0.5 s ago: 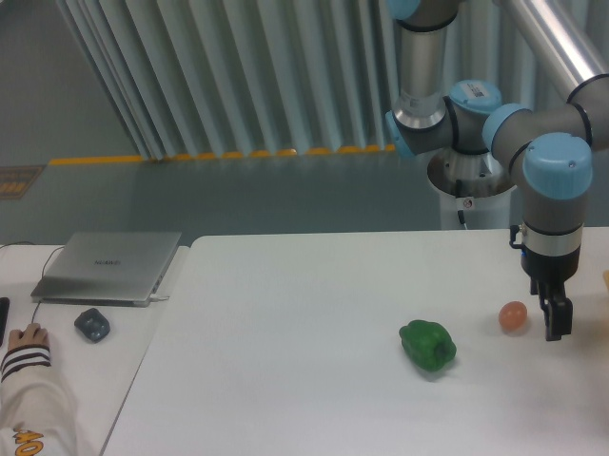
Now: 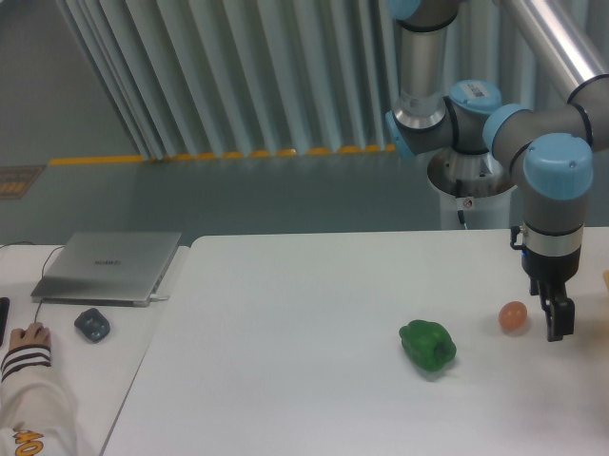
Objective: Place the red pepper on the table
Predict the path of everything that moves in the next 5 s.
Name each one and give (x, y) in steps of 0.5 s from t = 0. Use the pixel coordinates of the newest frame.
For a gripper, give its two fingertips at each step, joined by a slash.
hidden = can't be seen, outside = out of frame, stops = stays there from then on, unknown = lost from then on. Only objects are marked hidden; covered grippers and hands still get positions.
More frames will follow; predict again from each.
gripper: (556, 337)/(538, 295) (559, 343)/(540, 302) outside outside outside outside outside outside outside outside (577, 331)/(567, 318)

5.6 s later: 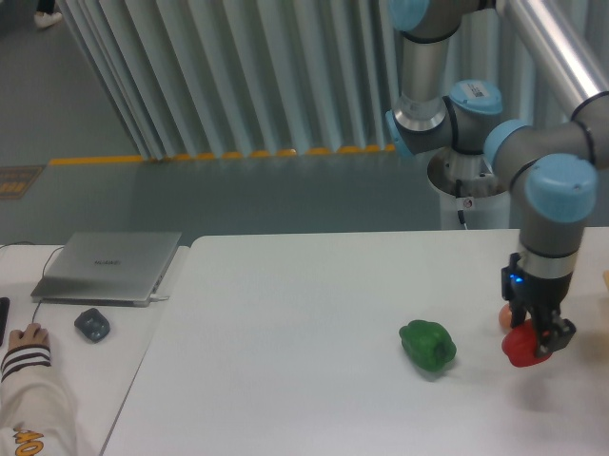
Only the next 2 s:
red pepper: (527, 344) (519, 350) (513, 359) (516, 374) (515, 374)
gripper: (533, 348)/(523, 336) (520, 355)/(511, 344) (518, 357)/(509, 344) (531, 367)/(501, 328) (530, 368)/(500, 329)

